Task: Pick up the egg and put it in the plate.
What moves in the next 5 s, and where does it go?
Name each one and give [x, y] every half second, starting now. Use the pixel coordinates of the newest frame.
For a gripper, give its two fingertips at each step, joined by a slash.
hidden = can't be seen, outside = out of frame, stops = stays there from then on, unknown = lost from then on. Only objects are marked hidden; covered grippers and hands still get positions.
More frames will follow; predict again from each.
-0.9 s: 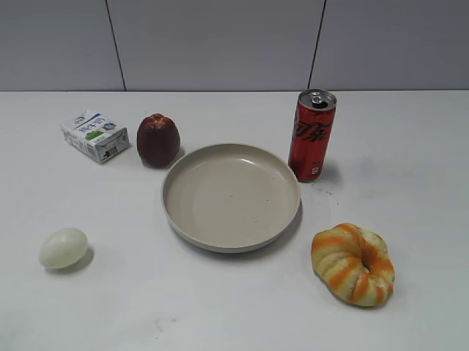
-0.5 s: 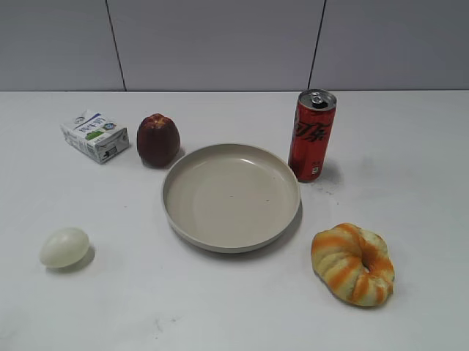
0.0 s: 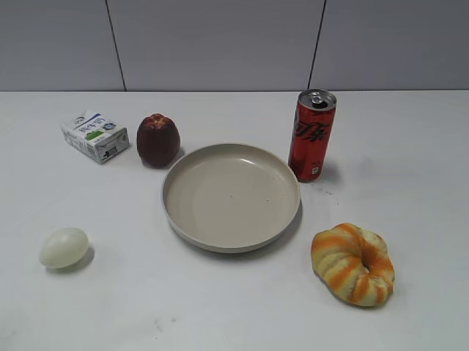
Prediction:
white egg: [64, 248] [65, 248] [66, 248] [68, 247] [69, 247] hidden hidden [226, 157] [228, 190] [228, 196] [228, 196]
robot's left gripper: outside outside outside/[16, 278] [41, 243]/[61, 277] [64, 238]/[84, 269] [65, 245]/[80, 272] [113, 131]/[133, 152] [223, 139]/[239, 163] [225, 179]/[244, 210] [197, 108]/[226, 133] [17, 63]/[58, 71]

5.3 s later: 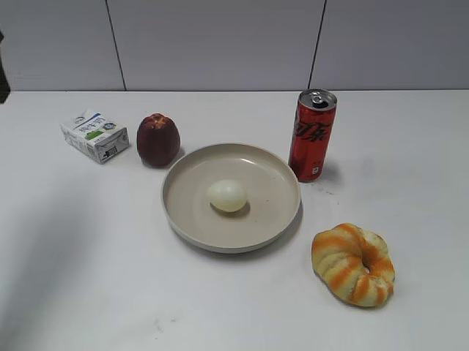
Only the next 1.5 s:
robot's left gripper: outside/[4, 98] outside outside outside

